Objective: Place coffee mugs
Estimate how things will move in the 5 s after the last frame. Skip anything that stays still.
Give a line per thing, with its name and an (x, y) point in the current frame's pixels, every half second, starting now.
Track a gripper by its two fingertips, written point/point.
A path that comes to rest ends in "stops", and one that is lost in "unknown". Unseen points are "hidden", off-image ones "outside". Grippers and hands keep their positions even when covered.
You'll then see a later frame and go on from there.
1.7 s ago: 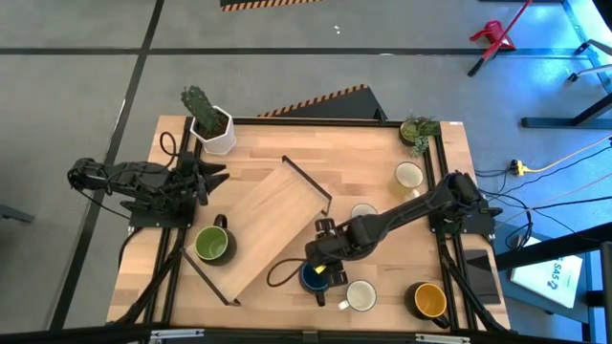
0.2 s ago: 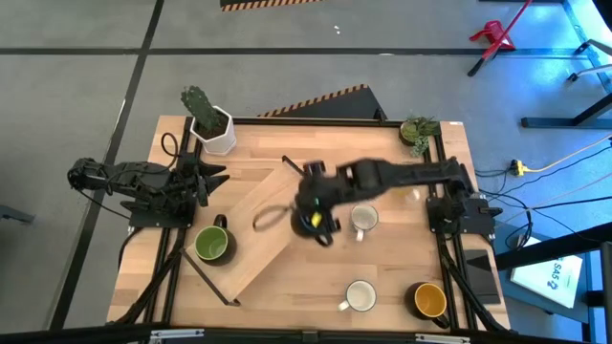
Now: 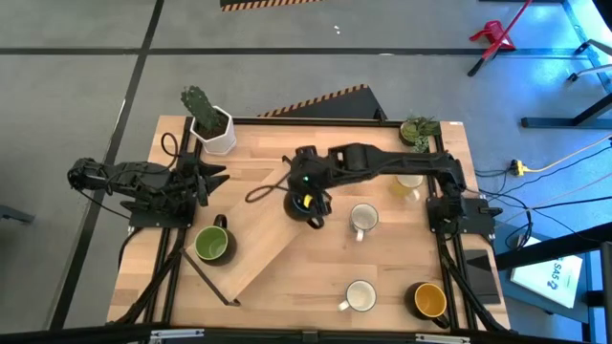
black mug with blue interior: (302, 207) (296, 206) (289, 204) (289, 203) (288, 203) (280, 208) (264, 219) (263, 219) (258, 219) (248, 221) (248, 221)
robot's right gripper: (297, 187)/(297, 187) (290, 188)/(290, 187) (285, 189)/(283, 182) (291, 178)/(289, 167) (311, 180)/(310, 180) (296, 194)/(296, 194) (272, 198)/(272, 198) (291, 214)/(291, 214) (279, 214)/(279, 214) (264, 212)/(264, 212) (275, 212)/(275, 212)

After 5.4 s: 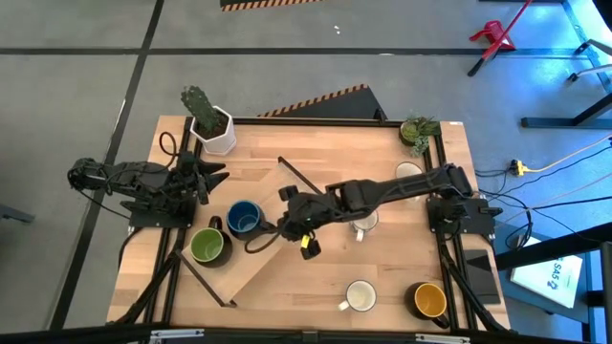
robot's right gripper: (277, 230)/(277, 230) (272, 233)/(272, 233) (273, 218)/(273, 218) (270, 205)/(270, 205) (261, 209)/(261, 209) (262, 208)/(262, 208) (264, 191)/(264, 191) (265, 197)/(265, 197) (263, 194)/(263, 194) (267, 187)/(267, 187) (268, 181)/(268, 181)

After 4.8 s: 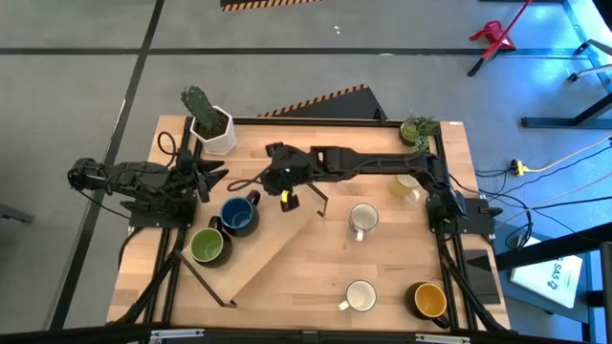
yellow and white mug: (406, 182) (406, 182) (406, 182) (406, 182) (406, 182) (406, 182) (400, 174) (379, 154) (322, 146) (291, 171) (287, 176)
robot's right gripper: (262, 181)/(262, 181) (317, 177)/(317, 177) (373, 175)/(374, 162) (394, 196)/(397, 184) (400, 189)/(403, 177) (399, 191)/(402, 182) (399, 188)/(399, 188) (387, 155)/(387, 155) (335, 157)/(335, 157) (310, 180)/(310, 180) (305, 183)/(305, 183)

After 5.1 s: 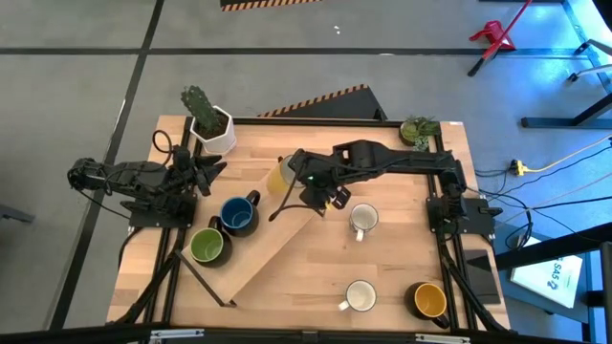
yellow and white mug: (287, 176) (287, 180) (288, 185) (283, 188) (283, 186) (283, 186) (280, 182) (276, 178) stops
robot's right gripper: (305, 184)/(305, 184) (304, 186)/(304, 186) (307, 189)/(304, 186) (302, 188)/(294, 181) (303, 177)/(295, 170) (315, 195)/(312, 192) (298, 195)/(298, 195) (294, 185)/(294, 185) (292, 181)/(292, 181) (339, 204)/(339, 204) (419, 275)/(422, 265)

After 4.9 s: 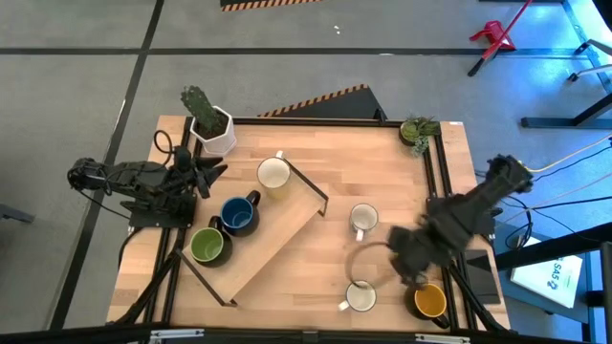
black mug with orange interior: (426, 302) (426, 302) (426, 302) (424, 296) (414, 275) (382, 231) (343, 207) (316, 206) (306, 205) stops
robot's right gripper: (408, 260)/(410, 254) (415, 306)/(421, 294) (412, 309)/(417, 297) (414, 304)/(417, 299) (402, 291)/(402, 290) (386, 246)/(386, 246) (353, 220)/(353, 220) (331, 214)/(331, 214) (321, 215)/(320, 215) (322, 217)/(322, 217) (320, 218)/(317, 214)

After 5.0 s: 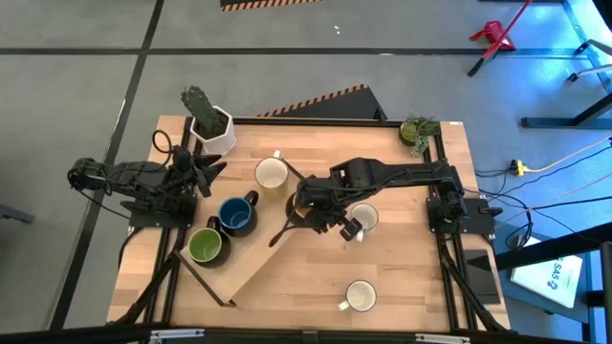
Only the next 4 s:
black mug with orange interior: (304, 207) (299, 206) (296, 203) stops
robot's right gripper: (320, 218)/(317, 214) (311, 216)/(306, 211) (308, 213)/(303, 207) (310, 213)/(303, 205) (319, 202)/(313, 189) (350, 231)/(350, 219) (355, 238)/(356, 226) stops

